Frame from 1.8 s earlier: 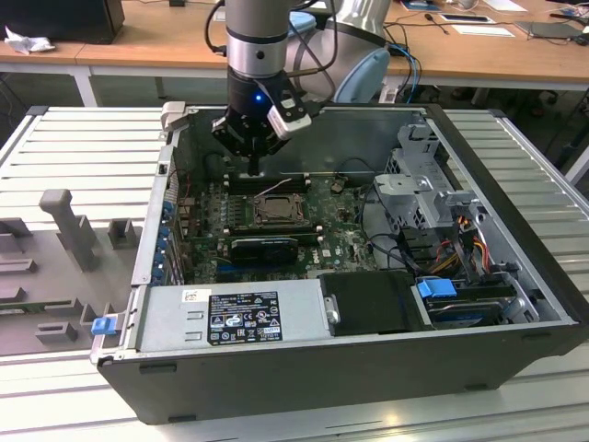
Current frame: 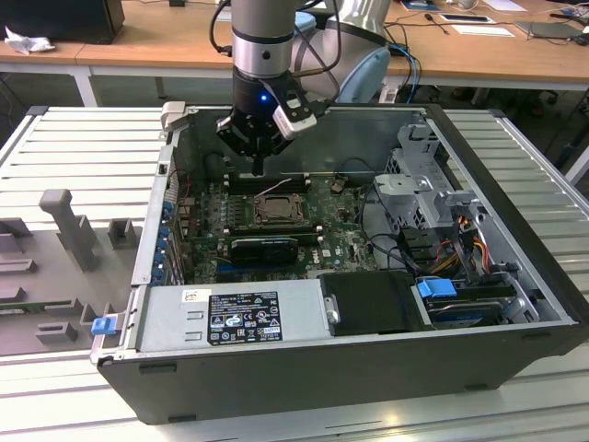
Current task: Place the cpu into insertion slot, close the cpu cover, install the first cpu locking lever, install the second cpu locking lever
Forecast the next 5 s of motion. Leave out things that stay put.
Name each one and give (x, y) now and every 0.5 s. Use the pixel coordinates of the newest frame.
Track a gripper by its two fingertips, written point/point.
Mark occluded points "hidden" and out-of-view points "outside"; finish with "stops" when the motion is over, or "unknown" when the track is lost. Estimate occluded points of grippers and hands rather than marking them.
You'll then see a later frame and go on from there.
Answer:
gripper: (258, 174)/(258, 174) (259, 174)/(259, 174) (261, 174)/(260, 174) (262, 175)/(261, 175) (262, 175)/(261, 176) (265, 175)/(265, 175) (270, 182)/(270, 182) (276, 183)/(275, 183) (279, 184)/(279, 184) (283, 187)/(282, 187) (284, 189)/(284, 189)

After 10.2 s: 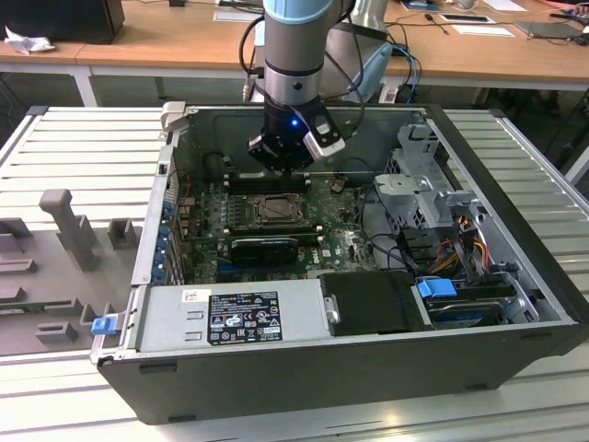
gripper: (286, 184)/(286, 184) (286, 178)/(286, 178) (287, 173)/(286, 173) (287, 178)/(287, 178) (288, 187)/(288, 187) (289, 197)/(289, 197) (289, 206)/(288, 206) (289, 213)/(289, 213) (276, 215)/(276, 215) (269, 219)/(268, 219) (267, 223)/(267, 223)

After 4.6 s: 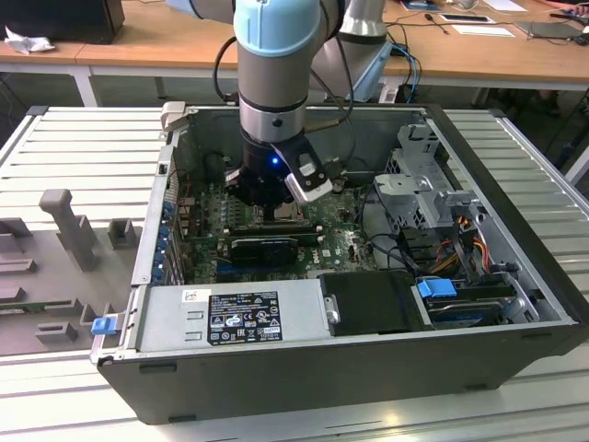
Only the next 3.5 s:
gripper: (269, 220)/(268, 220) (267, 223)/(266, 223) (263, 224)/(263, 224) (259, 224)/(259, 224) (257, 225)/(257, 225) (253, 226)/(253, 226) stops

